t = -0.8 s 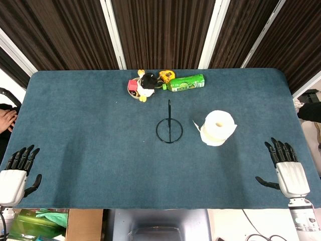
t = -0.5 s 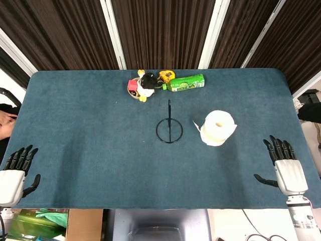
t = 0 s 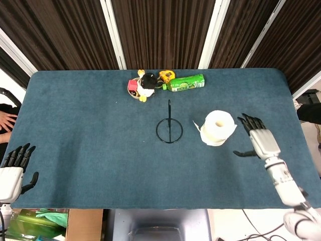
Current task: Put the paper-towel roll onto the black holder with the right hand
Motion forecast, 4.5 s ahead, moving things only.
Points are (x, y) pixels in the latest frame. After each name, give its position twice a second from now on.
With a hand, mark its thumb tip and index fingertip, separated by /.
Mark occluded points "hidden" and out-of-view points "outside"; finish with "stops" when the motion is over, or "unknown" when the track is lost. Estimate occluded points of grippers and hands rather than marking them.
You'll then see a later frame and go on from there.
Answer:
white paper-towel roll: (218, 128) (218, 128) (217, 128) (217, 125) (211, 104) (195, 92) (179, 97) (175, 102) (174, 121) (174, 125)
right robot hand: (234, 152)/(238, 118) (227, 143)/(230, 112) (221, 138)/(223, 110) (218, 135)/(221, 108) (216, 119)/(220, 84) (201, 109)/(206, 69) (181, 111)/(185, 74) (176, 114)/(179, 80) (180, 113)/(184, 72) (214, 140)/(215, 99)

